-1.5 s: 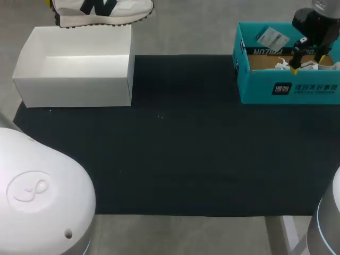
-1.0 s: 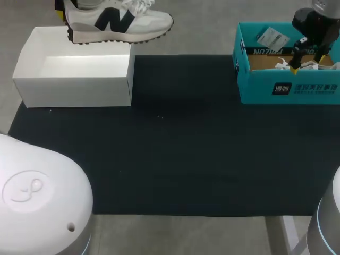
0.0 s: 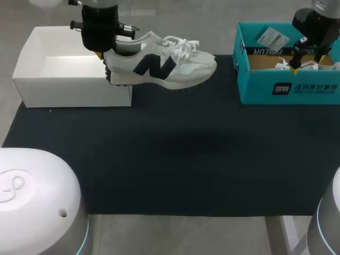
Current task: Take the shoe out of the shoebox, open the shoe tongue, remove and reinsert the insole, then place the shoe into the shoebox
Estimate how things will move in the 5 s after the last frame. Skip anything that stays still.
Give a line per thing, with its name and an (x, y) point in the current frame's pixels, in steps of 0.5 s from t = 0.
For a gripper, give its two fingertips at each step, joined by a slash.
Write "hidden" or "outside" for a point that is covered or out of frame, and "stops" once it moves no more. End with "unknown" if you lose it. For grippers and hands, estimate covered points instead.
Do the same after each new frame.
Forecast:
white sneaker with black logo: (158, 63) (173, 78) (187, 93) (202, 108) (202, 130) (208, 146) (210, 150) stops
black insole: (158, 68) (173, 82) (188, 96) (202, 110) (203, 131) (208, 147) (211, 151) stops
left gripper: (103, 60)/(107, 58) (119, 77)/(123, 76) (135, 95)/(140, 93) (151, 112)/(156, 110) (155, 133)/(159, 132) (160, 148)/(165, 147) (161, 149)/(176, 147) (156, 145)/(184, 140) (148, 134)/(177, 123) (139, 129)/(165, 111) (134, 130)/(156, 108)

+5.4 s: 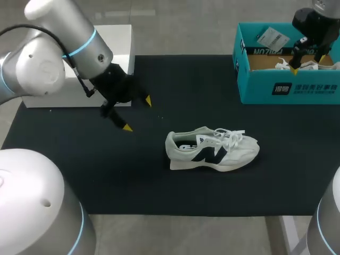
left gripper: (133, 131)/(151, 107) (141, 133)/(146, 106) (145, 134)/(139, 110) (153, 146)/(150, 122) (161, 153)/(159, 127) (169, 157)/(167, 131) (177, 162)/(175, 135) (179, 161)/(177, 137) stops
right gripper: (295, 75)/(320, 63) (295, 75)/(320, 63) (295, 75)/(320, 63) (295, 75)/(320, 63) (295, 75)/(320, 63) (295, 75)/(320, 63) (295, 75)/(320, 63) (295, 75)/(320, 63) (295, 75)/(320, 63) (289, 73)/(315, 62) (264, 75)/(294, 68)

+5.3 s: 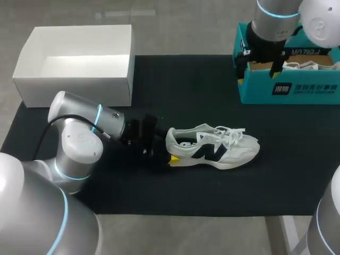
right gripper: (241, 84)/(273, 78) (212, 103)/(243, 100) (190, 118)/(222, 116) (184, 120)/(216, 119) (186, 131)/(217, 130) (189, 138)/(219, 136) (191, 145)/(221, 142) (201, 140)/(221, 139) (211, 137)/(216, 136) (220, 135)/(223, 135) (231, 133)/(233, 133)

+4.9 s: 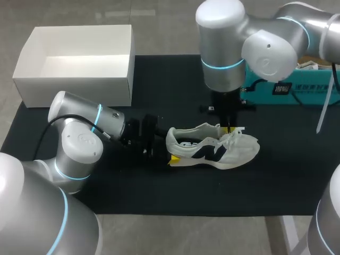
right gripper: (228, 134)/(231, 134) (242, 136)/(245, 136) (249, 141)/(255, 142) (241, 136)/(259, 140) (226, 126)/(256, 131) (208, 122)/(235, 118) (202, 122)/(225, 113) (203, 121)/(224, 111) (203, 121)/(224, 111) (202, 121)/(222, 110) (199, 121)/(218, 108)

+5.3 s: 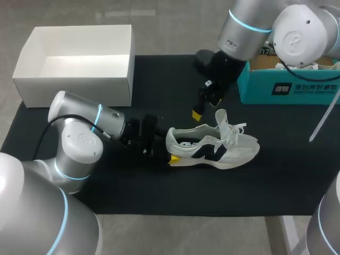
right gripper: (198, 121)/(216, 106) (200, 121)/(215, 107) (203, 121)/(214, 108) (205, 121)/(213, 109) (209, 120)/(214, 109) (212, 124)/(215, 114) (207, 124)/(210, 114) (205, 134)/(208, 124) (205, 138)/(208, 127) (205, 141)/(208, 130) (205, 144)/(208, 133)

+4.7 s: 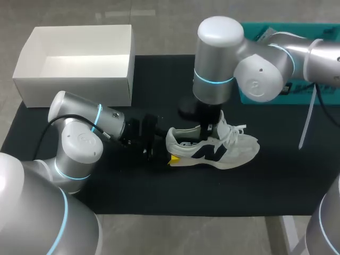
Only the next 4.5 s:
black insole: (212, 149) (212, 149) (212, 149) (212, 149) (212, 149) (213, 149) (213, 145) (210, 136) (201, 124) (193, 105)
right gripper: (205, 143)/(208, 132) (206, 144)/(208, 133) (207, 145)/(209, 135) (207, 145)/(208, 137) (205, 144)/(207, 139) (206, 142)/(208, 139) (207, 137)/(208, 134) (205, 126)/(206, 124) (197, 114)/(199, 111) (186, 92)/(188, 88)

